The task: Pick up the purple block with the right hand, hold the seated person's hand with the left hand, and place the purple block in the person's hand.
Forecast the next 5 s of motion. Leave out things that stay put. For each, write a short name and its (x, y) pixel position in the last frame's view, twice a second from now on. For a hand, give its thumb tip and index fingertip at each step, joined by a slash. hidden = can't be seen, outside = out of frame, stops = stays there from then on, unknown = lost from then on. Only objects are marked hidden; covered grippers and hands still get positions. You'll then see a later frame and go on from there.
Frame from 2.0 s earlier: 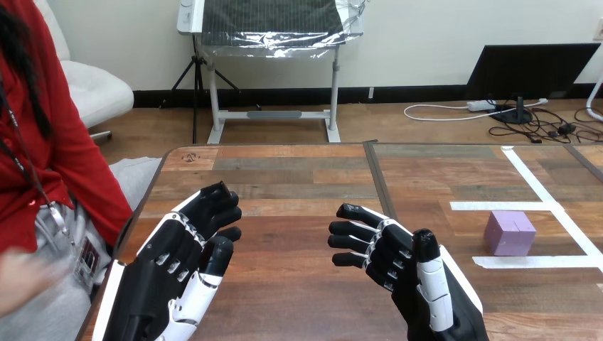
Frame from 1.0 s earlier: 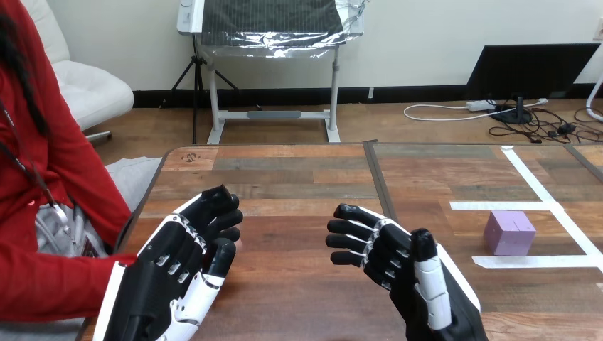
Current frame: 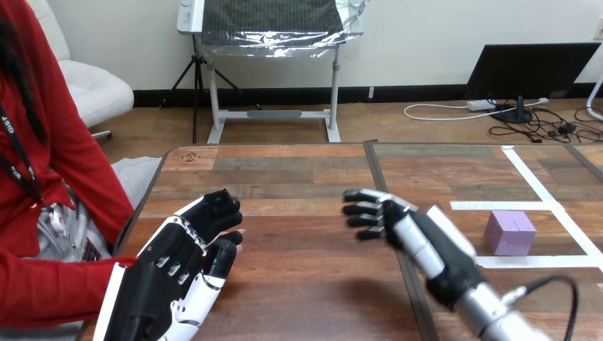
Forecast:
right robot hand: (386, 204)/(345, 195) (400, 180)/(378, 173) (413, 157)/(411, 151) (424, 144)/(435, 134) (439, 144)/(464, 126) (457, 153)/(495, 124) (471, 172)/(519, 128) (473, 189)/(520, 144) (470, 206)/(516, 164) (468, 223)/(512, 184) (464, 237)/(508, 200)

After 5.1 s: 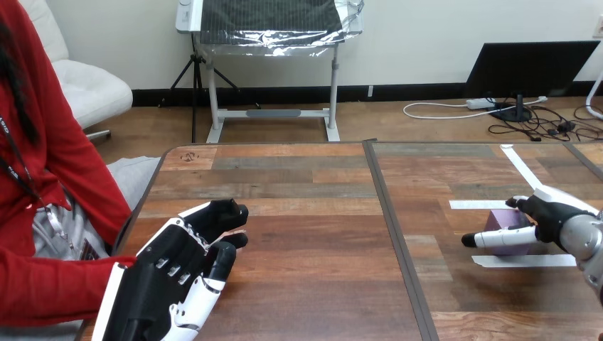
purple block: (510, 233) (510, 233) (508, 233) (506, 233) (503, 235) (500, 237) (499, 240) (500, 242) (501, 244) (502, 246) (507, 249)
right robot hand: (464, 240)/(507, 203) (464, 252)/(505, 206) (469, 261)/(504, 206) (478, 270)/(503, 208) (487, 274)/(500, 210) (489, 273)/(497, 212) (489, 270)/(496, 214) (487, 269)/(497, 217) (485, 268)/(497, 219) stops

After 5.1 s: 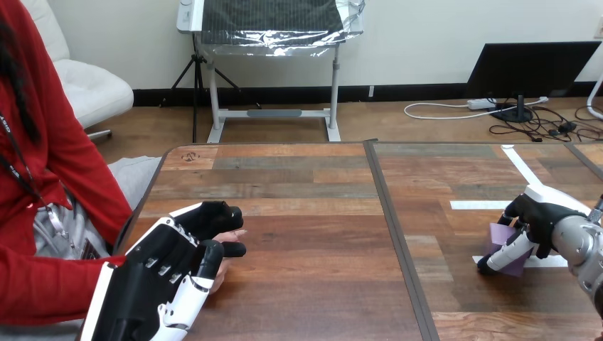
purple block: (508, 250) (510, 251) (508, 251) (504, 248) (495, 240) (485, 230) (477, 224) (472, 222) (468, 216) (465, 212) (463, 209)
left robot hand: (214, 243)/(237, 213) (212, 243)/(236, 212) (209, 242)/(233, 211) (204, 241)/(226, 211) (198, 238)/(215, 206) (193, 233)/(195, 193) (191, 251)/(179, 193) (196, 299)/(173, 213) (192, 299)/(177, 205) (192, 294)/(185, 202) (194, 288)/(194, 201)
right robot hand: (481, 268)/(499, 223) (480, 268)/(500, 223) (479, 268)/(499, 223) (474, 264)/(496, 220) (466, 256)/(488, 212) (457, 245)/(478, 201) (451, 239)/(470, 196) (447, 237)/(466, 194) (443, 232)/(462, 189) (440, 229)/(459, 185) (437, 227)/(455, 182)
person's hand: (245, 232)/(240, 247) (245, 232)/(240, 247) (245, 232)/(240, 247) (245, 232)/(240, 247) (245, 232)/(240, 247) (244, 233)/(239, 247) (245, 236)/(240, 251) (252, 244)/(245, 258) (254, 248)/(247, 260) stops

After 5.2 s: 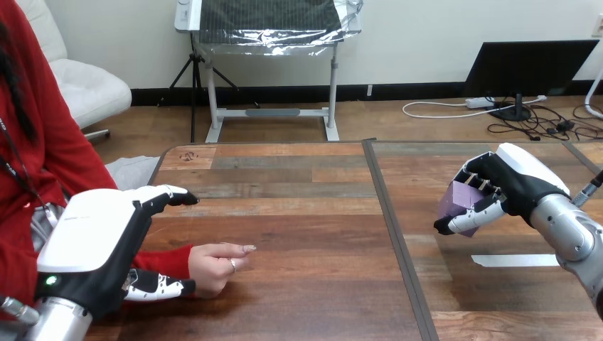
purple block: (462, 208) (458, 205) (455, 202) (454, 201) (452, 199) (449, 195) stops
left robot hand: (194, 285)/(198, 201) (195, 289)/(198, 207) (196, 294)/(200, 214) (196, 302)/(202, 224) (197, 308)/(204, 232) (198, 307)/(207, 231) (197, 306)/(209, 231) (195, 304)/(208, 237) (194, 302)/(201, 241) (195, 302)/(194, 242) (195, 302)/(192, 242)
right robot hand: (436, 226)/(454, 181) (433, 223)/(450, 177) (430, 220)/(446, 175) (429, 219)/(444, 174) (428, 218)/(441, 172) (425, 214)/(438, 170) stops
person's hand: (254, 248)/(247, 261) (254, 247)/(247, 260) (255, 247)/(247, 260) (257, 249)/(249, 261) (262, 254)/(253, 266) (268, 261)/(256, 271) (271, 261)/(260, 272) (271, 260)/(260, 272) (273, 260)/(261, 272) (280, 259)/(268, 270) (284, 257)/(270, 269)

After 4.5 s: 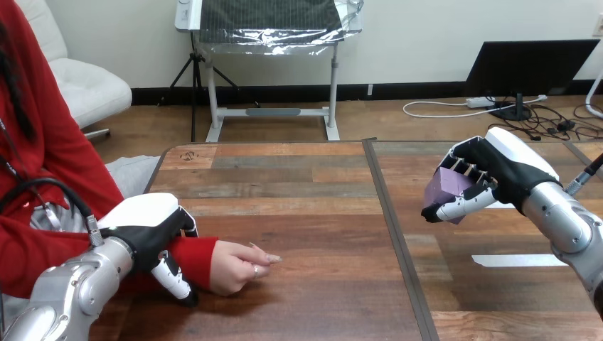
purple block: (449, 195) (449, 195) (449, 195) (449, 195) (449, 195) (449, 195) (448, 195) (446, 196) (441, 198) (429, 201) (418, 200)
left robot hand: (195, 302)/(194, 242) (195, 302)/(192, 242) (195, 303)/(190, 243) (194, 304)/(188, 243) (195, 300)/(187, 242) (201, 289)/(192, 234) (203, 273)/(192, 217) (205, 264)/(192, 206) (206, 265)/(193, 207) (212, 265)/(198, 207) (220, 257)/(204, 201)
right robot hand: (423, 214)/(437, 170) (423, 214)/(437, 170) (424, 214)/(438, 170) (424, 214)/(438, 170) (424, 214)/(437, 170) (423, 214)/(437, 170) (422, 214)/(437, 170) (421, 214)/(434, 170) (416, 217)/(429, 173) (405, 220)/(418, 176) (394, 219)/(407, 175)
person's hand: (280, 259)/(268, 270) (284, 257)/(270, 269) (282, 254)/(270, 267) (279, 252)/(269, 265) (278, 252)/(270, 266) (283, 241)/(276, 253) (284, 221)/(287, 235) (286, 206)/(306, 226) (284, 198)/(317, 234) (284, 201)/(324, 232) (289, 200)/(333, 221)

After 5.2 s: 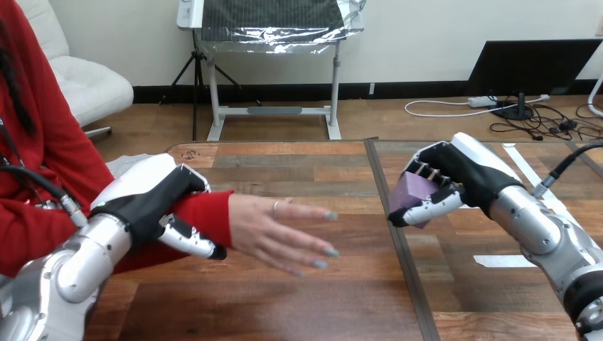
purple block: (414, 200) (400, 194) (387, 188) (371, 181) (353, 173) (334, 165) stops
left robot hand: (224, 253)/(207, 198) (236, 244)/(219, 189) (248, 235)/(230, 180) (258, 228)/(239, 174) (266, 224)/(246, 170) (273, 219)/(253, 167) (273, 220)/(253, 169) (273, 219)/(253, 167) (274, 217)/(253, 166) (274, 216)/(254, 164) (275, 210)/(255, 157)
right robot hand: (390, 219)/(402, 174) (377, 214)/(387, 170) (365, 210)/(373, 165) (351, 205)/(356, 159) (337, 200)/(336, 153) (322, 195)/(316, 147) (315, 189)/(308, 144) (316, 192)/(307, 149) stops
person's hand: (291, 200)/(336, 216) (302, 192)/(348, 205) (312, 184)/(360, 195) (320, 177)/(369, 183) (324, 169)/(374, 170) (328, 162)/(379, 156) (319, 158)/(356, 148) (318, 160)/(348, 156) (319, 161)/(347, 158) (319, 160)/(349, 157) (320, 157)/(352, 157)

